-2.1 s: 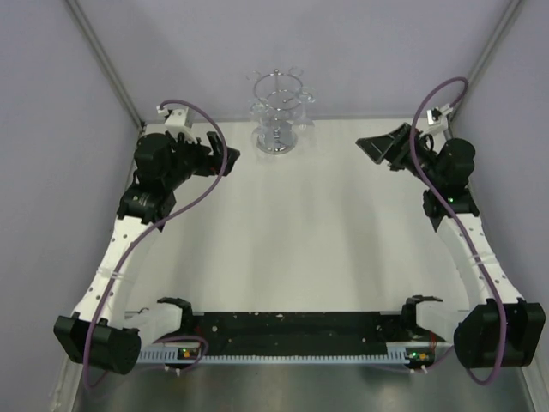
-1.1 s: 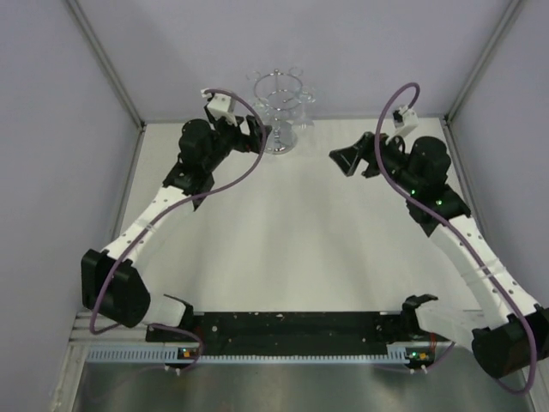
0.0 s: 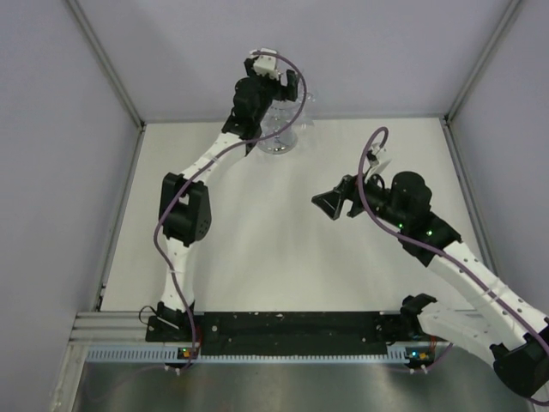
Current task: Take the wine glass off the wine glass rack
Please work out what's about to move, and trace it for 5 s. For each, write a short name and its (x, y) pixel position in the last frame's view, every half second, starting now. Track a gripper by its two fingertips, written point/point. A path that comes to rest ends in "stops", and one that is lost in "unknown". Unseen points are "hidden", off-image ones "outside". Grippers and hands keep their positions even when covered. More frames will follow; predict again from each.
robot's left gripper: (271, 68)/(297, 75) (270, 66)/(295, 72) (276, 69)/(288, 72) (278, 69)/(282, 70) (278, 70)/(282, 71) (281, 73)/(285, 74) (280, 73)/(284, 74) (278, 72)/(282, 73) (276, 70)/(280, 71) (276, 70)/(279, 71) (273, 74)/(276, 75)
robot's right gripper: (313, 198)/(334, 189) (312, 200)/(332, 190) (311, 201)/(330, 191) (309, 202)/(328, 192) (308, 203)/(326, 193) (305, 205)/(324, 195) (305, 206)/(324, 195) (303, 207)/(322, 196) (300, 209)/(320, 199) (299, 210)/(318, 200) (297, 214)/(316, 203)

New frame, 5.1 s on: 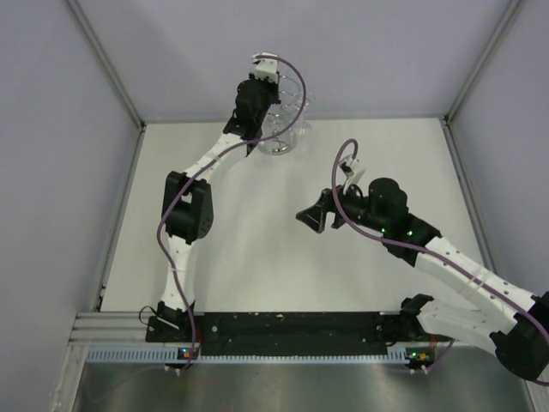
chrome wine glass rack: (277, 118) (276, 117) (274, 117) (272, 118) (274, 121) (279, 129) (284, 141) (290, 153) (293, 161) stops
clear wine glass: (304, 121) (304, 121) (301, 122) (299, 123) (300, 128) (304, 137) (310, 149) (317, 161) (321, 169) stops
robot's left gripper: (273, 74)/(276, 75) (272, 74)/(276, 75) (271, 75)/(275, 76) (272, 75)/(275, 76) (274, 81)/(278, 81) (278, 87)/(282, 88) (283, 94)/(287, 95) (289, 103)/(293, 104) (296, 122)/(300, 123) (296, 123)/(299, 125) (289, 102)/(299, 105)
robot's right gripper: (297, 214)/(316, 203) (296, 216)/(314, 204) (295, 216)/(314, 204) (294, 217)/(313, 205) (294, 217)/(313, 205) (294, 217)/(313, 205) (300, 217)/(321, 205) (324, 198)/(349, 185) (330, 204)/(356, 192) stops

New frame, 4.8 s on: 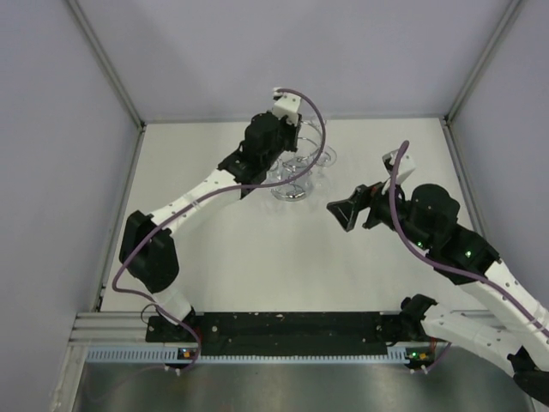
robot's left gripper: (294, 122)/(300, 124) (287, 91)/(300, 95) (258, 105)/(292, 115) (217, 155)/(251, 162) (219, 192)/(249, 201) stops
robot's right gripper: (329, 204)/(355, 192) (328, 204)/(354, 193) (323, 188)/(353, 179) (339, 152)/(366, 157) (332, 141)/(347, 151) (327, 144)/(334, 150) (329, 146)/(332, 149) (330, 146)/(334, 149) (324, 149)/(326, 151) stops

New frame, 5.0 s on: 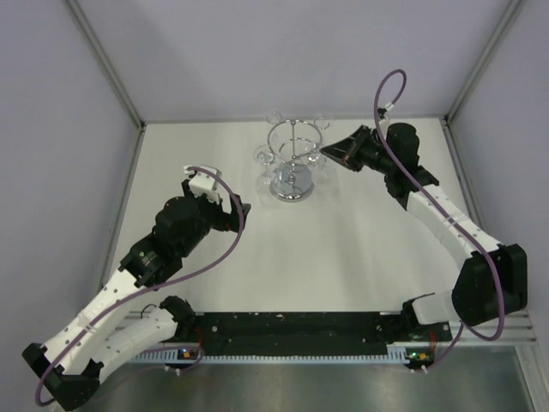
clear wine glass: (321, 172) (326, 178) (329, 187) (333, 195) (316, 198) (300, 200) (286, 201) (288, 199) (285, 197) (279, 197) (280, 196)
robot's left gripper: (219, 196)/(249, 205) (222, 197)/(252, 206) (243, 196)/(266, 203) (271, 211)/(283, 210) (282, 224)/(288, 219) (283, 225)/(288, 218) (284, 226)/(288, 220) (284, 226)/(289, 220) (285, 228)/(292, 221) (287, 225)/(290, 222) (290, 224)/(290, 224)
robot's right gripper: (322, 150)/(322, 151) (331, 159)/(331, 159) (340, 172)/(341, 172) (344, 197)/(344, 197) (312, 231)/(312, 230) (291, 241)/(292, 240) (283, 241)/(283, 240) (287, 237)/(287, 236) (282, 238)/(282, 238) (278, 244)/(278, 243) (277, 246)/(277, 245)

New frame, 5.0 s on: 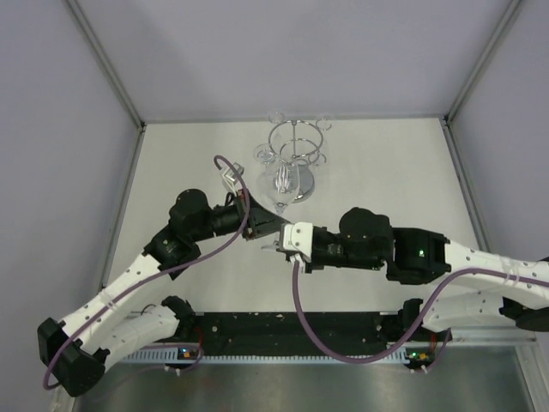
clear wine glass: (280, 196) (281, 199) (280, 229) (279, 250) (279, 251) (280, 252) (280, 253) (283, 253) (296, 243) (321, 216) (367, 172)
robot's left gripper: (290, 224)/(291, 224) (289, 231)/(289, 231) (281, 262)/(282, 262) (270, 278)/(270, 280) (271, 279)/(271, 280) (271, 278)/(272, 280) (272, 278)/(272, 279) (272, 275)/(272, 279) (274, 260)/(277, 270) (251, 230)/(263, 241) (240, 227)/(254, 237)
robot's right gripper: (277, 246)/(277, 245) (295, 256)/(301, 228) (319, 218)/(329, 195) (309, 201)/(317, 190) (301, 220)/(304, 211) (294, 232)/(296, 224) (293, 240)/(293, 238) (295, 244)/(295, 244) (297, 242)/(298, 242) (327, 202)/(327, 202) (366, 153)/(366, 153)

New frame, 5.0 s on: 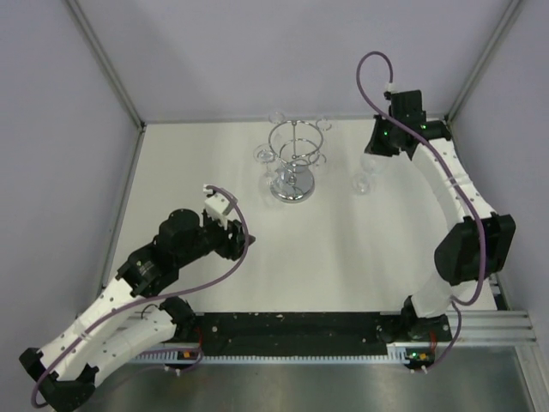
clear wine glass: (371, 169) (399, 149) (416, 148) (421, 149) stops
robot's left gripper: (240, 227)/(254, 237) (237, 227)/(252, 237) (236, 226)/(251, 236) (236, 226)/(251, 236) (233, 224)/(249, 233) (244, 198)/(261, 203) (250, 153)/(262, 149) (248, 150)/(256, 144) (257, 152)/(262, 145) (260, 152)/(264, 146) (260, 156)/(264, 151)
robot's right gripper: (367, 151)/(368, 151) (396, 131)/(396, 131) (417, 131)/(417, 131) (416, 129)/(422, 132) (418, 115)/(434, 122) (381, 102)/(401, 106) (366, 140)/(382, 144) (365, 135)/(381, 138) (366, 135)/(381, 138) (365, 137)/(380, 140) (364, 140)/(379, 143)

